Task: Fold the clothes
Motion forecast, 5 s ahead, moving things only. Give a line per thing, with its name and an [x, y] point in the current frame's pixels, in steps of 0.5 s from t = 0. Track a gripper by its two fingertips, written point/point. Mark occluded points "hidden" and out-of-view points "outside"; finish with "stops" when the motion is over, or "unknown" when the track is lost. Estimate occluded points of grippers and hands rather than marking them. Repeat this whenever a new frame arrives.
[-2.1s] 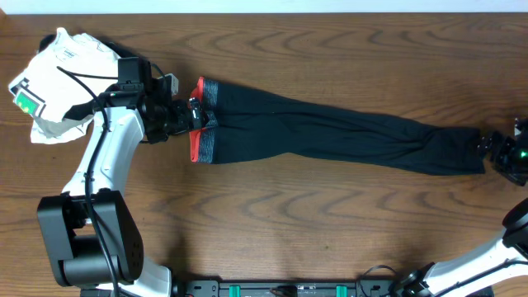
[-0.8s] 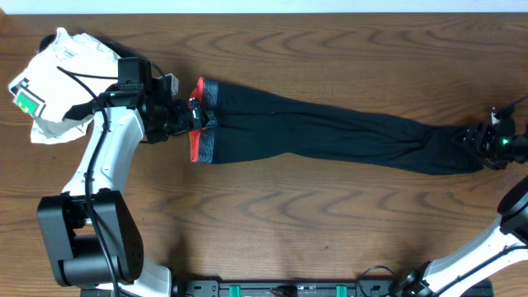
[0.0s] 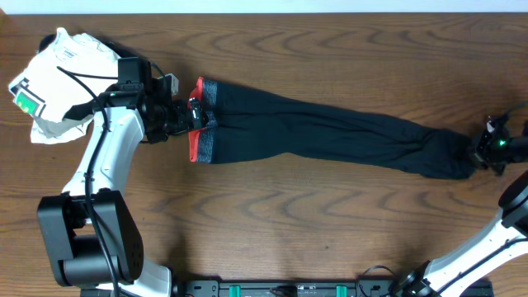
black leggings with red waistband: [316, 133] [338, 135] [351, 137] [336, 135] [329, 134] [326, 134] stops
robot's left gripper: [175, 130]/[208, 119] [175, 130]/[208, 119] [175, 130]/[208, 119] [175, 130]/[208, 119] [175, 130]/[208, 119] [175, 130]/[208, 119] [175, 130]/[208, 119] [175, 130]/[208, 119] [175, 130]/[208, 119] [176, 136]/[208, 124] [185, 136]/[216, 125]
robot's right gripper: [458, 158]/[458, 158] [501, 161]/[501, 161] [509, 154]/[509, 154] [462, 128]/[462, 128] [429, 130]/[429, 130] [405, 129]/[405, 129] [385, 129]/[391, 130] [381, 128]/[389, 129] [416, 127]/[455, 140] [409, 141]/[448, 155] [408, 139]/[446, 153]

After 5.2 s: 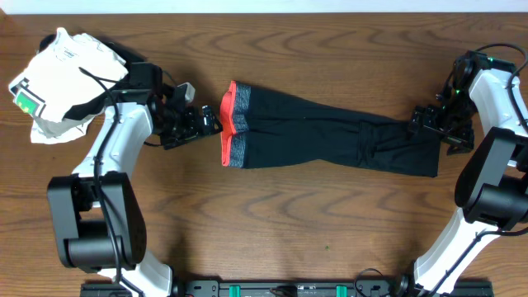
black leggings with red waistband: [322, 134] [322, 134] [322, 134] [322, 134] [320, 134] [313, 134] [283, 134] [265, 134] [274, 136] [291, 138] [301, 141]
robot's left gripper: [194, 139]/[224, 129] [208, 142]/[237, 133] [219, 141]/[244, 131] [231, 139]/[257, 131] [240, 141]/[252, 137] [240, 140]/[241, 139] [194, 143]/[195, 143] [176, 137]/[177, 137] [213, 134]/[213, 133] [255, 144]/[256, 144] [287, 152]/[288, 152]
robot's right gripper: [408, 138]/[446, 153] [408, 138]/[446, 153] [408, 138]/[445, 153] [407, 138]/[444, 153] [407, 138]/[444, 153] [406, 139]/[443, 155] [405, 138]/[441, 155] [400, 132]/[436, 148] [390, 131]/[426, 145] [386, 143]/[421, 156] [386, 144]/[421, 157]

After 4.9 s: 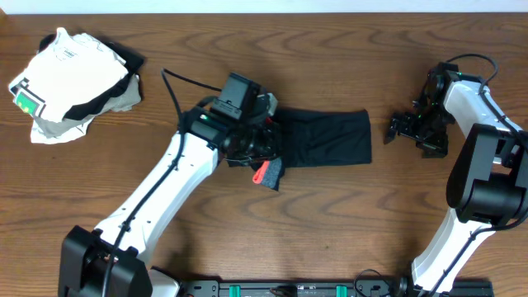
black leggings with red waistband: [300, 141] [302, 143] [303, 146] [304, 150] [305, 152] [305, 152] [305, 152] [303, 153] [303, 150] [308, 139] [322, 133]
robot's left gripper: [283, 151]/[284, 151] [288, 155]/[296, 155] [295, 147]/[303, 147] [291, 140]/[318, 140] [235, 138]/[262, 134] [231, 142]/[259, 138] [231, 142]/[259, 138] [231, 141]/[259, 138] [228, 142]/[257, 139] stops
robot's right gripper: [386, 143]/[421, 156] [386, 145]/[422, 159] [382, 142]/[416, 157] [386, 114]/[422, 128] [322, 127]/[359, 126] [314, 168]/[351, 166] [299, 174]/[332, 173] [307, 174]/[307, 174] [303, 158]/[303, 158] [314, 119]/[314, 119] [344, 116]/[344, 116]

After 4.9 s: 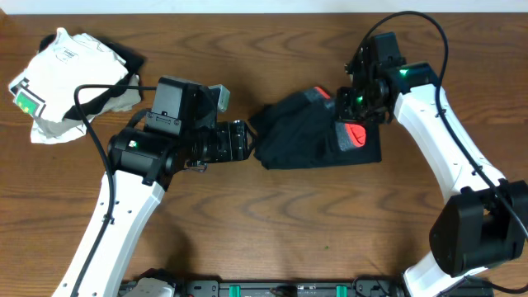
black leggings with red waistband: [318, 134] [337, 132] [366, 135] [392, 150] [406, 158] stops
robot's left gripper: [228, 144]/[256, 140] [227, 144]/[256, 141] [225, 143]/[255, 141] [225, 143]/[255, 141] [225, 143]/[255, 141] [225, 143]/[255, 141] [247, 150]/[276, 152] stops
robot's right gripper: [339, 116]/[339, 116] [362, 115]/[362, 115] [395, 114]/[395, 114] [436, 138]/[436, 138] [449, 144]/[476, 153] [448, 142]/[498, 160] [423, 152]/[465, 170] [428, 127]/[460, 143] [422, 137]/[453, 151] [424, 143]/[443, 151] [431, 146]/[434, 147]

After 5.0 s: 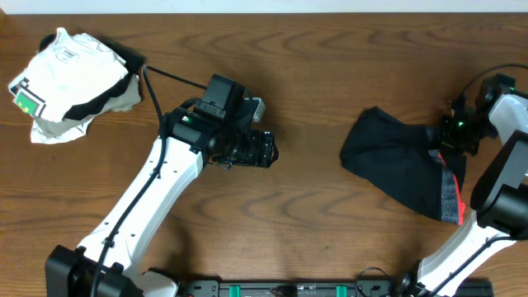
black leggings with red waistband: [406, 162] [421, 153] [424, 151] [427, 151] [433, 156] [445, 163] [456, 169] [460, 172] [460, 172] [452, 168] [400, 156]
robot's right gripper: [431, 146]/[434, 147] [455, 132]/[455, 132] [462, 130]/[463, 131] [467, 136]/[467, 136] [491, 154]/[491, 154] [502, 166]/[502, 166] [524, 188]/[526, 191] [512, 178]/outside [492, 167]/[492, 167] [451, 166]/[451, 166] [408, 138]/[408, 138]

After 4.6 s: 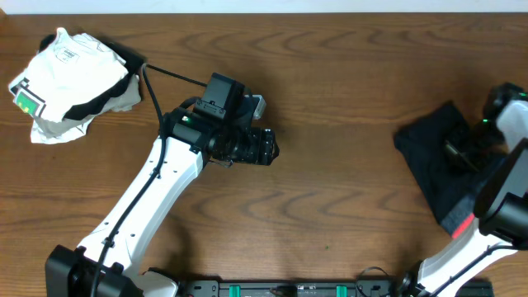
black leggings with red waistband: [450, 167] [387, 153] [323, 140] [305, 159] [305, 158] [305, 158] [305, 158] [306, 158] [309, 157] [322, 155] [324, 154]
robot's left gripper: [249, 151]/[278, 153] [250, 148]/[279, 151] [238, 142]/[267, 143] [227, 142]/[256, 141] [247, 149]/[269, 150] [273, 155]/[274, 155] [279, 164]/[280, 164] [273, 180]/[274, 180] [259, 182]/[259, 182] [250, 168]/[250, 167] [289, 156]/[290, 156]
robot's right gripper: [444, 163]/[444, 163] [392, 132]/[392, 132] [317, 145]/[317, 145] [302, 159]/[308, 158] [324, 122]/[327, 122] [319, 130]/[319, 130] [311, 137]/[311, 137] [315, 133]/[315, 133] [339, 141]/[339, 141] [355, 114]/[355, 114] [341, 148]/[341, 148]

